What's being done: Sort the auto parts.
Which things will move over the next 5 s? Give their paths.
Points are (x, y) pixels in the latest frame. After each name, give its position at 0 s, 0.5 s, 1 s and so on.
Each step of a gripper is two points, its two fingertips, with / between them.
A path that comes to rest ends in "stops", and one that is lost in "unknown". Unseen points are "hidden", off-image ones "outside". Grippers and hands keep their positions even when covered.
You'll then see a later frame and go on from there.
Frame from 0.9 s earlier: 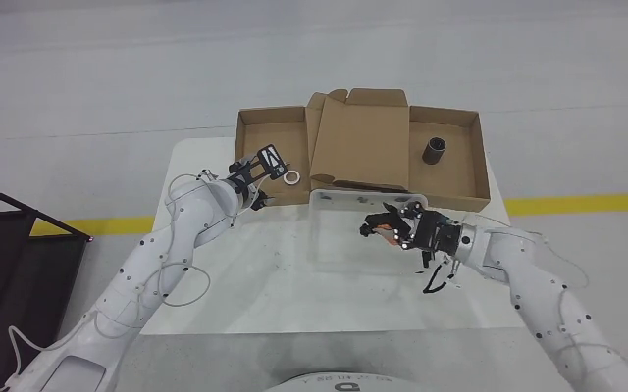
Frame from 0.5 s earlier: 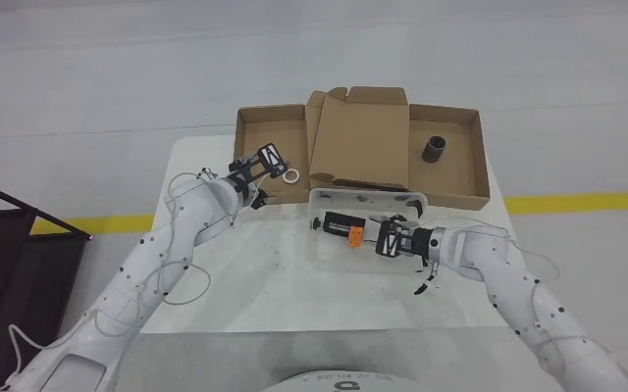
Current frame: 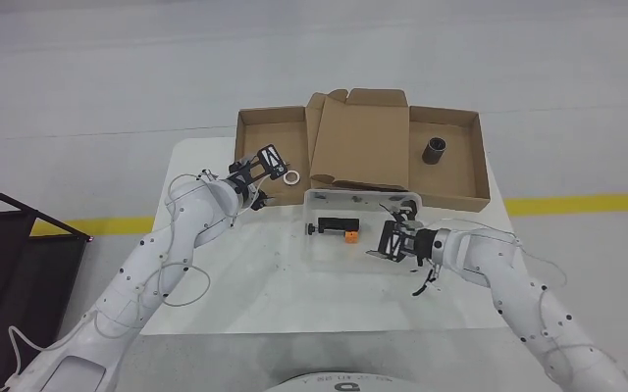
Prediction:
black and orange auto part: (336, 227) (336, 227) (336, 227) (336, 227) (337, 228) (342, 232) (380, 215) (402, 206) (424, 196) (466, 170) (467, 163)
robot's right gripper: (367, 259)/(381, 203) (363, 257)/(378, 202) (350, 259)/(358, 205) (345, 257)/(352, 207) (343, 250)/(348, 216) (347, 250)/(349, 225) (374, 236)/(382, 210) (404, 224)/(419, 199) (415, 210)/(433, 189) (451, 186)/(474, 176) (452, 176)/(476, 169)

